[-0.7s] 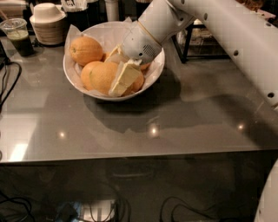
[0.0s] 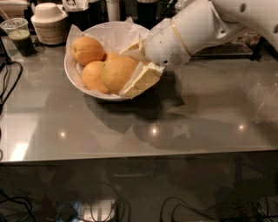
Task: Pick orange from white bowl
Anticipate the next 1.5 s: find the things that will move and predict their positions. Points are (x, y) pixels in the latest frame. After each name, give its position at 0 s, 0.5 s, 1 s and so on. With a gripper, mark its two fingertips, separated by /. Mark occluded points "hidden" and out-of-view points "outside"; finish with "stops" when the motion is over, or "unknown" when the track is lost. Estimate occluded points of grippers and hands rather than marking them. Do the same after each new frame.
large orange: (120, 75) (134, 73) (142, 65) (142, 65)
robot gripper: (123, 95)/(117, 57) (137, 96)/(127, 52) (145, 91)/(136, 42) (145, 91)/(136, 42)

